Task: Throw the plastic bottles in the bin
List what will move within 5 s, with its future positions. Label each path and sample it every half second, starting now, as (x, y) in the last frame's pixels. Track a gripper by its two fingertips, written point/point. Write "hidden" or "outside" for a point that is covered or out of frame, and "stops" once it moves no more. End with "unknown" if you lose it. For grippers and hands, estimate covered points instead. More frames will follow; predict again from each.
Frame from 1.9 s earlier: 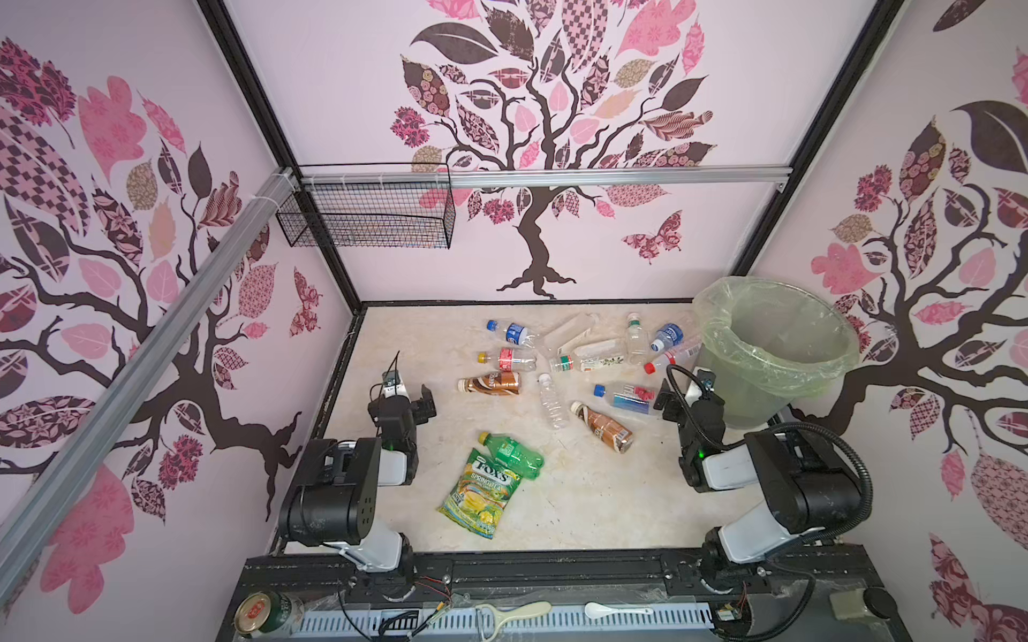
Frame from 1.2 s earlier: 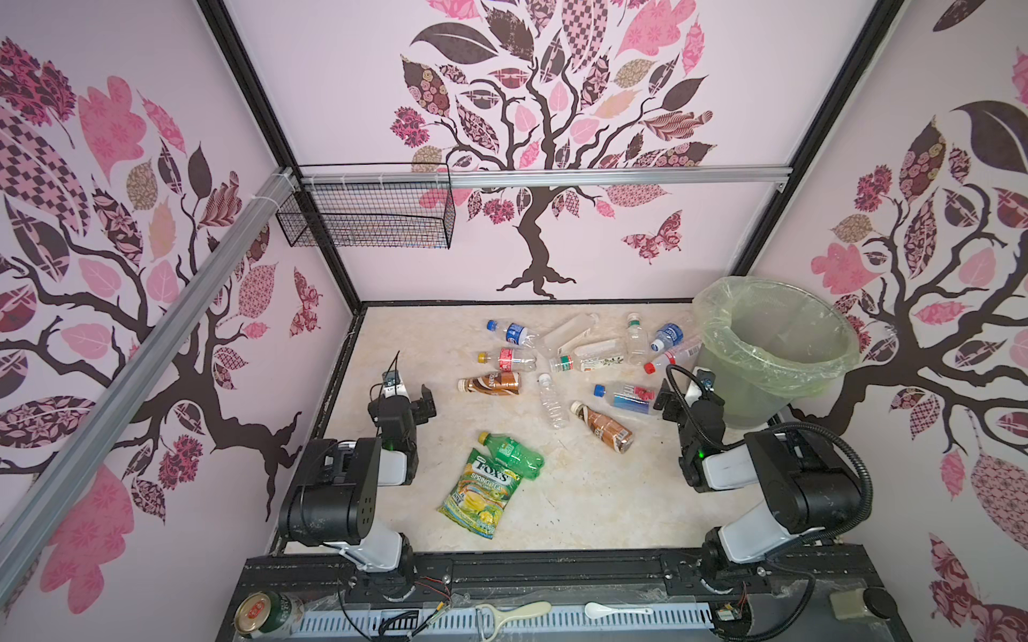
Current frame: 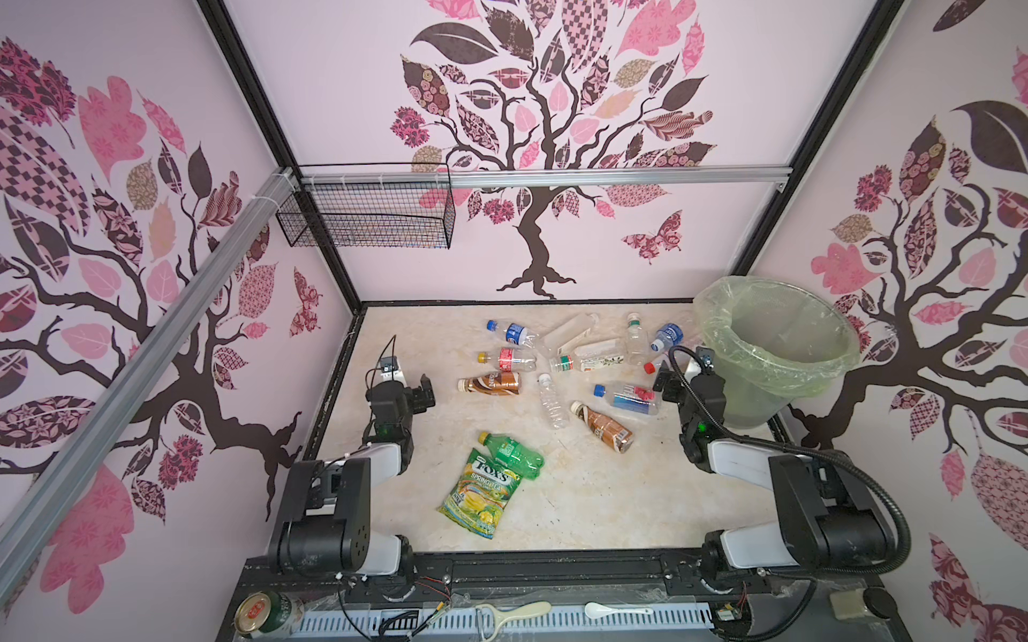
bin with green liner: (768, 350) (768, 350) (768, 350) (768, 350) (768, 350) (766, 351) (765, 351) (759, 355) (747, 355) stops
robot's left gripper: (387, 384)/(425, 376) (387, 369)/(427, 356) (473, 353)/(515, 353) (489, 334)/(531, 334) (493, 338)/(533, 331) (483, 338)/(525, 331) stops
robot's right gripper: (663, 363)/(703, 370) (636, 345)/(678, 347) (657, 270)/(705, 278) (704, 273)/(747, 284) (701, 290)/(733, 298) (699, 305)/(721, 309) (701, 311)/(710, 313) (701, 311)/(707, 313) (686, 310)/(692, 311) (671, 302)/(696, 309) (659, 262)/(704, 273)

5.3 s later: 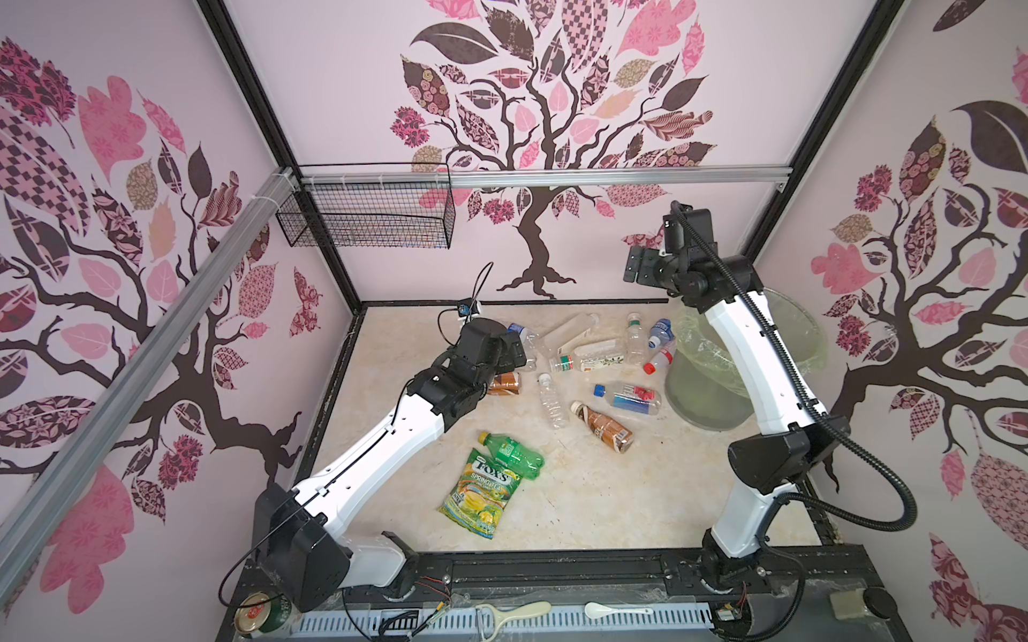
clear bottle with green band: (634, 332) (634, 332) (634, 332) (634, 332) (634, 332) (634, 332) hidden hidden hidden hidden (599, 348)
white-label bottle with green cap: (594, 356) (594, 356) (594, 356) (594, 356) (594, 356) (594, 357) (591, 359) (587, 364) (581, 371) (573, 378) (573, 377)
robot's left gripper: (475, 347)/(517, 338) (458, 363)/(495, 343) (467, 368)/(503, 348) (466, 370)/(504, 354) (476, 370)/(517, 359) (480, 374)/(520, 365) stops
robot's right gripper: (628, 262)/(673, 270) (573, 312)/(613, 312) (588, 303)/(627, 304) (602, 313)/(637, 316) (615, 316)/(650, 321) (619, 335)/(652, 340) (615, 346)/(644, 350) (616, 349)/(637, 353) (604, 359)/(624, 361) (586, 366)/(612, 367) (601, 331)/(637, 335)

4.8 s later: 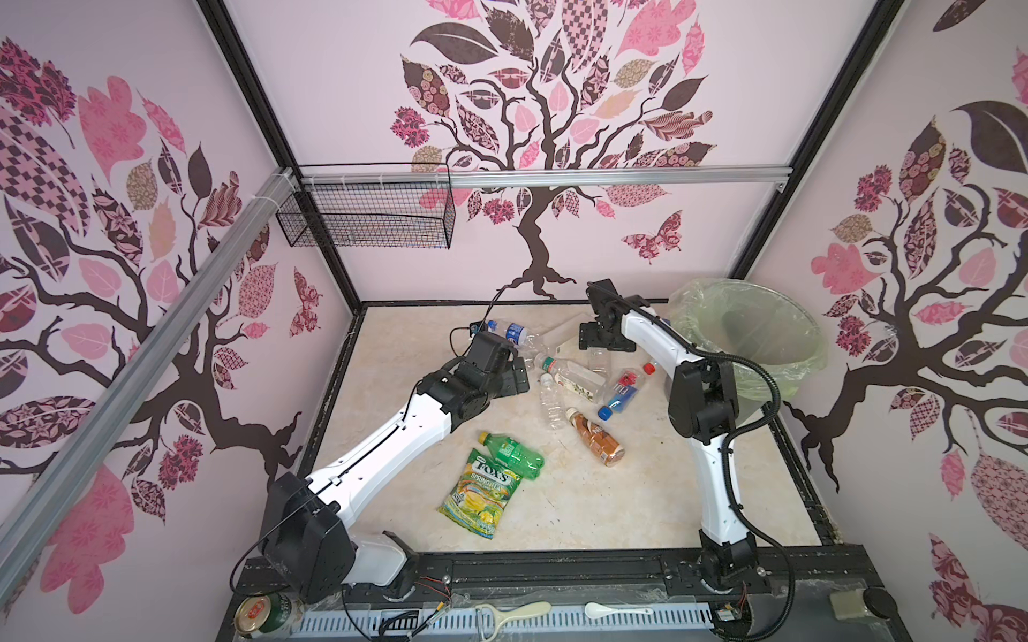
robot's left gripper: (482, 378)/(523, 371) (484, 377)/(524, 370) (520, 364)/(559, 366) (544, 343)/(581, 352) (541, 342)/(578, 351) (535, 345)/(573, 355) stops
robot's right gripper: (588, 343)/(622, 345) (629, 312)/(664, 322) (633, 315)/(665, 327) (636, 319)/(665, 331) (637, 325)/(663, 337) (634, 335)/(657, 345) (643, 334)/(664, 344) (645, 333)/(665, 343) (644, 339)/(661, 348) stops

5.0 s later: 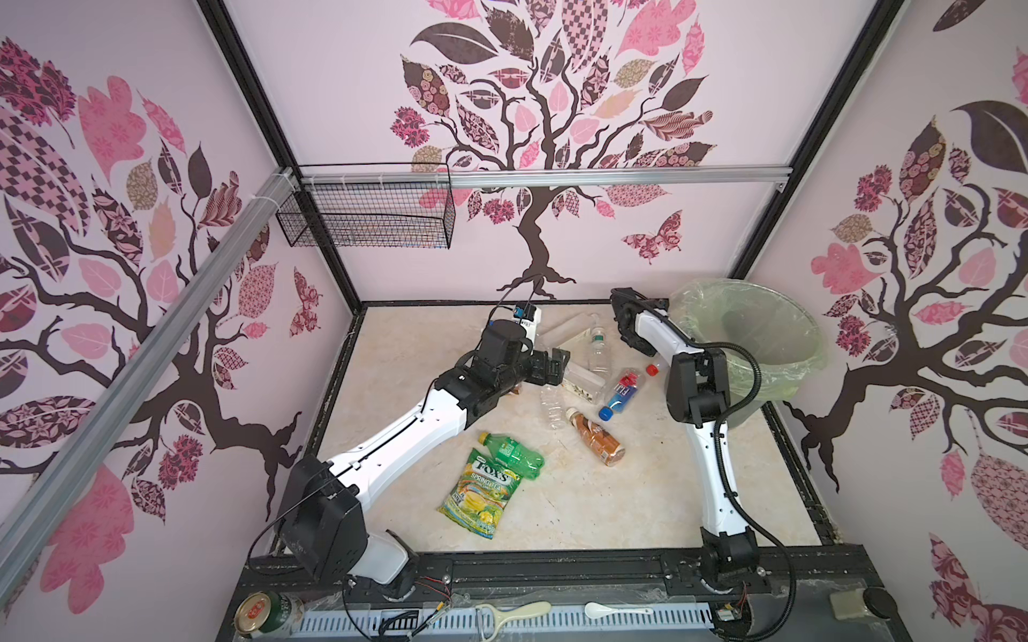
blue-label bottle with white cap: hidden hidden hidden hidden hidden hidden (523, 371) (517, 395) (519, 411) stops
robot's left gripper: (531, 348)/(569, 356) (530, 350)/(568, 357) (526, 349)/(564, 356) (521, 350)/(560, 355) (494, 351)/(534, 346) (445, 362)/(480, 340) (424, 400)/(448, 366) (429, 415)/(452, 381) stops
robot's right gripper: (648, 343)/(658, 349) (648, 345)/(657, 350) (641, 346)/(650, 352) (629, 344)/(638, 349) (616, 330)/(626, 334) (556, 342)/(568, 344) (533, 401)/(545, 399) (535, 424)/(544, 418) (540, 431)/(549, 423) (540, 436)/(549, 428) (537, 439)/(548, 428)

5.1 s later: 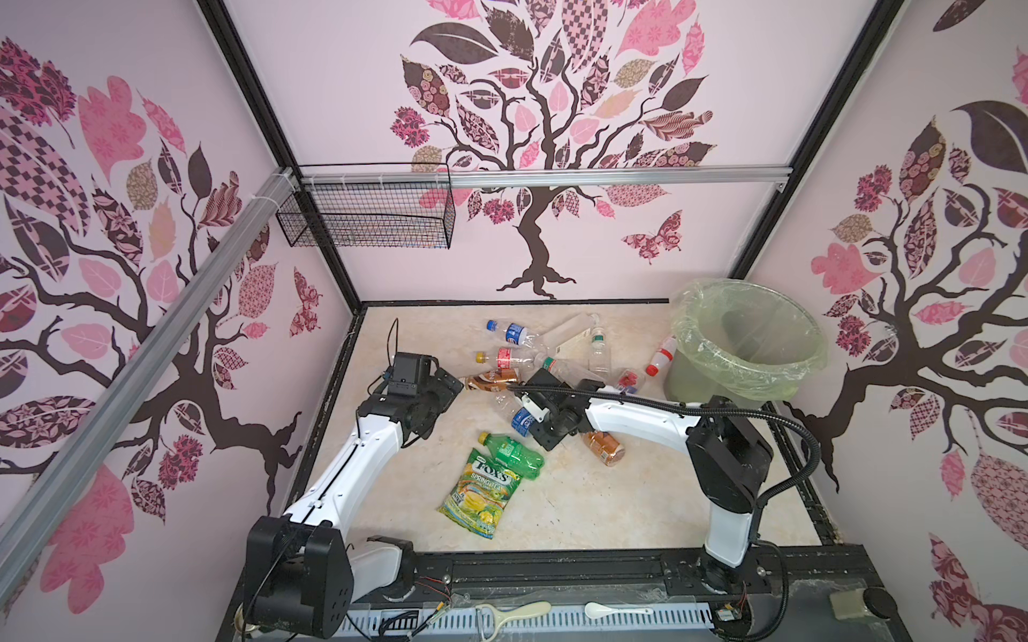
robot's left gripper: (435, 417)/(459, 384) (442, 410)/(466, 378) (462, 362)/(487, 333) (506, 347)/(532, 321) (506, 350)/(532, 325) (516, 350)/(543, 328) (519, 355)/(548, 336) (517, 356)/(547, 338) (516, 358)/(547, 340) (516, 357)/(547, 339) (518, 333)/(549, 311)
robot's right gripper: (537, 439)/(549, 427) (537, 435)/(555, 417) (553, 378)/(591, 360) (605, 315)/(644, 322) (623, 337)/(655, 350) (633, 360)/(658, 372) (643, 362)/(664, 372) (645, 365)/(662, 374) (651, 365)/(661, 370) (641, 354)/(651, 358) (619, 320)/(631, 324)

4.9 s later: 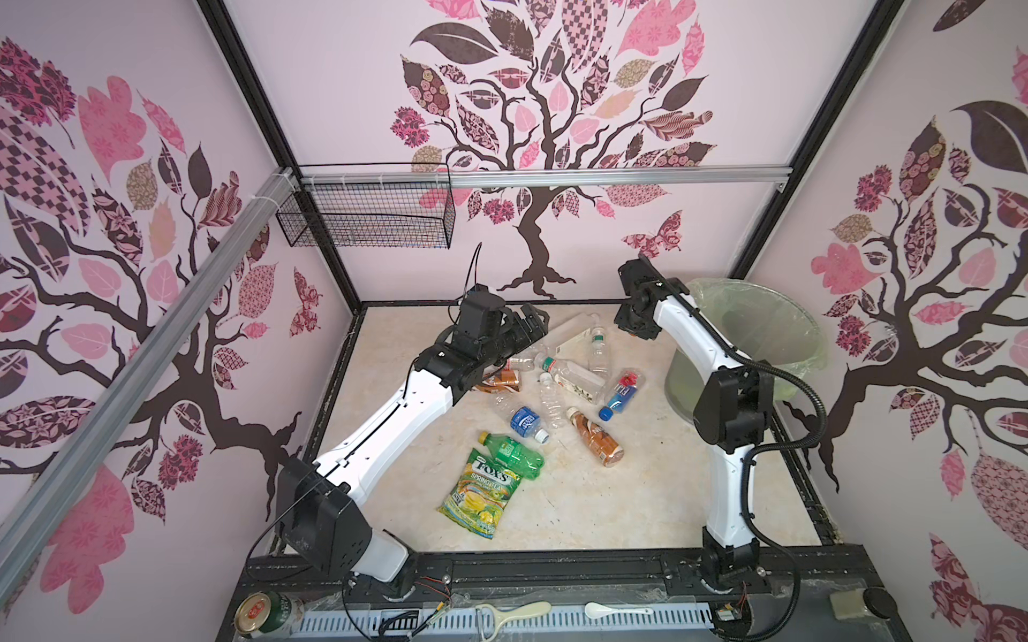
bin with green liner: (742, 351) (742, 351) (742, 351) (742, 351) (740, 351) (738, 351) (730, 348) (712, 339) (695, 329) (683, 322) (675, 317)
red-capped clear bottle: hidden (644, 226) (790, 138) (761, 308) hidden hidden hidden hidden hidden hidden hidden
robot's left gripper: (517, 338)/(548, 317) (527, 283)/(563, 264) (586, 268)/(623, 261) (588, 282)/(626, 276) (589, 291)/(626, 284) (589, 298)/(627, 288) (595, 304)/(631, 291) (596, 304)/(632, 291) (586, 312)/(623, 302) (561, 317)/(600, 310) (539, 325)/(581, 317)
robot's right gripper: (628, 326)/(639, 330) (624, 274)/(638, 279) (736, 217)/(754, 224) (738, 302)/(760, 310) (771, 263)/(831, 292) (776, 338)/(825, 372) (761, 362)/(794, 386) (759, 355)/(772, 366) (746, 334)/(755, 341) (731, 311)/(738, 317) (716, 292)/(733, 308)

